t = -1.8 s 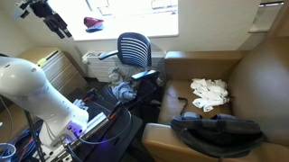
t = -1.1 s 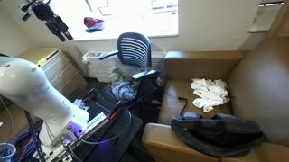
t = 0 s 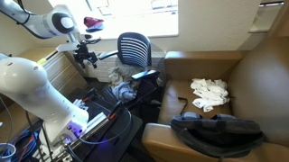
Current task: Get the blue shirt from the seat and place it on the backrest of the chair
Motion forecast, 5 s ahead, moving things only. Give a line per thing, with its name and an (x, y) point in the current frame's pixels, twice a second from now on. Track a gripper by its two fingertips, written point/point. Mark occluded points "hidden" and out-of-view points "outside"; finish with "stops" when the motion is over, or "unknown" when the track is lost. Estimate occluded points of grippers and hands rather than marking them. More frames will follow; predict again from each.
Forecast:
gripper: (95, 67)/(85, 68) (100, 72)/(91, 73) (103, 75)/(93, 77) (114, 85)/(104, 85) (114, 77)/(107, 75) (117, 79)/(111, 77) (122, 83)/(115, 82) (125, 85)/(117, 84) (126, 87)/(118, 86) (124, 88)/(121, 87) (122, 87)/(122, 87)

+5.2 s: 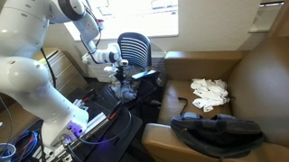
blue shirt: (124, 91) (124, 85) (124, 81) (125, 73) (127, 62) (130, 50) (132, 32) (137, 20) (137, 16) (140, 13) (146, 11)
gripper: (122, 84)/(122, 84) (121, 70)/(121, 70) (119, 67)/(118, 67) (121, 49)/(121, 49) (117, 40)/(116, 39) (119, 7)/(118, 6) outside outside outside outside outside

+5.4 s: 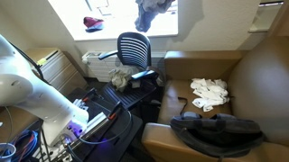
blue shirt: (150, 10) (142, 9) (135, 11) (131, 15) (132, 15) (144, 17) (160, 23) (173, 30) (167, 29) (158, 30) (154, 31)

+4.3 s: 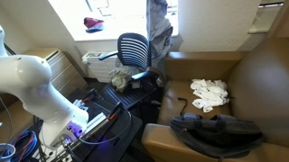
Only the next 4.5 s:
blue shirt: (158, 30) (157, 30) (142, 32) (137, 33) (135, 35) (132, 38) (132, 40) (131, 41) (130, 42) (134, 46)
gripper: outside outside outside (120, 2)/(120, 1) (108, 16)/(108, 15) (106, 23)/(106, 23) (102, 38)/(103, 38) (102, 43)/(102, 43) (105, 53)/(107, 53) (113, 55)/(118, 53)

